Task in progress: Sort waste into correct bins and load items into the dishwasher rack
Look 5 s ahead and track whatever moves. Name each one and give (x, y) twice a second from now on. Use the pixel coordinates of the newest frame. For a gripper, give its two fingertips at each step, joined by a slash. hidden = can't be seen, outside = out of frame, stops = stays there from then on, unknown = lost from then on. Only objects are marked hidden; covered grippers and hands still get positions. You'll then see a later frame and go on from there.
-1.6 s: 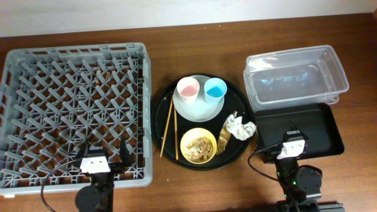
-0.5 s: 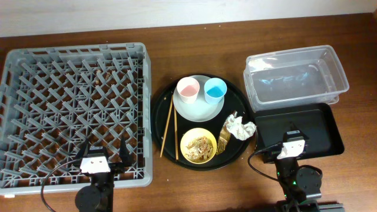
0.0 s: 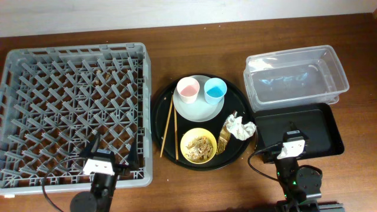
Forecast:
wooden chopstick: (167, 127) (167, 127) (167, 127) (167, 127) (167, 123) (168, 107) (131, 101) (127, 109) (130, 111) stops
robot's left gripper: (99, 132)/(132, 137) (102, 95)/(134, 101) (155, 127)/(164, 128) (162, 128)/(174, 132) (164, 129)/(171, 131) (167, 119)/(167, 119) (123, 105)/(123, 105) (118, 109)/(126, 110) (166, 115)/(177, 116) (173, 124)/(180, 125) (174, 126)/(177, 126)

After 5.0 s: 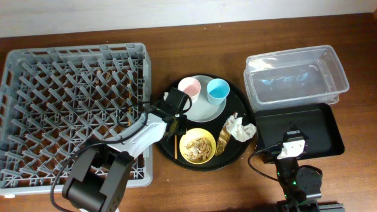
wooden chopstick: (176, 128) (142, 121) (125, 118) (128, 121) stops
crumpled white napkin: (240, 128) (240, 130) (240, 131) (240, 131) (240, 132) (240, 132) (240, 132) (268, 105) (284, 88) stops
gold foil wrapper: (226, 135) (225, 136) (224, 137) (224, 137) (226, 138) (228, 140) (231, 143) (257, 107) (273, 85) stops
yellow bowl: (198, 146) (197, 146) (196, 146) (196, 146) (196, 146) (196, 146) (196, 146) (196, 146) (196, 146) (196, 146) (212, 142)
food scraps: (199, 149) (197, 149) (197, 149) (197, 149) (197, 149) (197, 149) (197, 149) (197, 149) (197, 149) (196, 149) (212, 146)
robot's left gripper: (174, 126)/(177, 126) (134, 109)/(134, 109) (120, 116)/(124, 116) (118, 116)/(148, 117) stops
robot's right gripper: (258, 128)/(289, 123) (258, 128)/(289, 123) (258, 128)/(289, 123) (258, 128)/(288, 123) (255, 124)/(286, 120) (219, 132)/(244, 131) (231, 136)/(236, 136) (294, 72)/(294, 72) (227, 92)/(246, 92) (200, 150)/(200, 150) (216, 141)/(216, 141)

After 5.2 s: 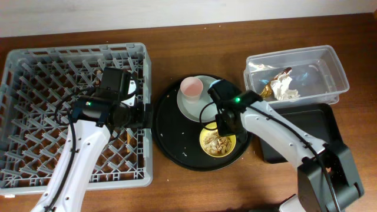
yellow bowl: (217, 140) (217, 140) (217, 140) (251, 130) (284, 121) (299, 115) (302, 111) (300, 114) (233, 127) (212, 143) (203, 150)
food scraps: (217, 143) (217, 143) hidden hidden (303, 123) (302, 128) (299, 136) stops
robot's right gripper: (232, 129)/(232, 129) (200, 152)/(211, 146) (204, 155)/(208, 152) (211, 145)/(211, 145) (280, 113)/(280, 113) (295, 114)/(295, 114) (309, 108)/(309, 108) (310, 108)/(310, 108) (226, 129)/(226, 129) (190, 153)/(200, 147) (178, 102)/(186, 92)

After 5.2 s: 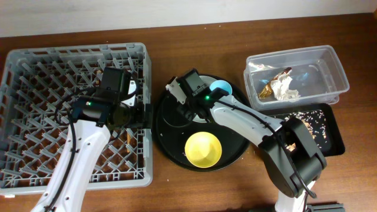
pink cup: hidden (226, 86) (216, 91) (207, 97) (187, 96) (150, 87) (114, 78) (110, 81) (115, 94) stops
robot's left gripper: (118, 116)/(149, 117) (118, 116)/(149, 117) (193, 93)/(190, 117) (200, 98)/(196, 119) (200, 100)/(197, 115) (117, 95)/(131, 92) (95, 80)/(111, 76) (100, 86)/(115, 82) (103, 91)/(126, 84) (132, 103)/(157, 97) (135, 104)/(160, 100)
robot's right gripper: (182, 104)/(185, 101) (224, 98)/(224, 98) (217, 106)/(217, 106) (216, 108)/(216, 108) (209, 118)/(207, 111) (249, 91)/(269, 83) (250, 94)/(271, 87) (250, 94)/(271, 87) (250, 94)/(271, 87) (216, 100)/(224, 95) (210, 98)/(210, 98)

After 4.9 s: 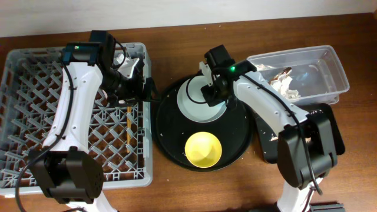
blue cup: (220, 92) (213, 72) (198, 81) (181, 88) (183, 86) (175, 83) (175, 85) (160, 93) (135, 106) (110, 119) (112, 130)
robot's left gripper: (135, 104)/(160, 100) (161, 103)/(173, 104) (184, 79)/(180, 100) (191, 87)/(188, 103) (191, 92)/(189, 105) (175, 88)/(176, 100) (175, 88)/(175, 101) (175, 90)/(175, 102) (117, 97)/(127, 97) (98, 132)/(114, 127) (95, 135)/(121, 127)
robot's right gripper: (208, 99)/(213, 96) (211, 77)/(211, 77) (211, 98)/(211, 98) (188, 95)/(188, 95) (192, 89)/(192, 89) (198, 87)/(198, 87) (202, 96)/(202, 95) (194, 93)/(194, 93) (233, 97)/(237, 94) (230, 101)/(250, 89) (230, 101)/(250, 89)

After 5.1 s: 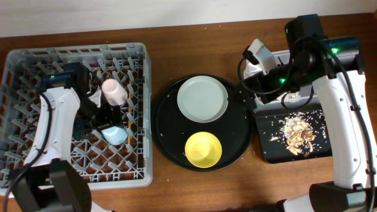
yellow bowl: (203, 150) (203, 150) (203, 150) (184, 114) (153, 54) (140, 51) (131, 62) (128, 67) stops
light grey plate: (203, 99) (203, 99) (203, 99) (203, 99) (203, 99) (203, 99) (203, 99) (186, 95) (157, 88) (135, 84) (138, 96)
robot's left gripper: (94, 137)/(122, 127) (183, 122)/(185, 122) (221, 152)/(223, 153) (216, 158)/(220, 161) (182, 61)/(182, 61) (110, 64)/(111, 60) (183, 60)/(196, 62) (219, 109)/(230, 114) (204, 69)/(204, 69) (131, 82)/(131, 82) (130, 90)/(130, 90)
robot's right gripper: (230, 101)/(250, 89) (230, 101)/(250, 89) (302, 74)/(339, 70) (325, 77)/(364, 78) stops

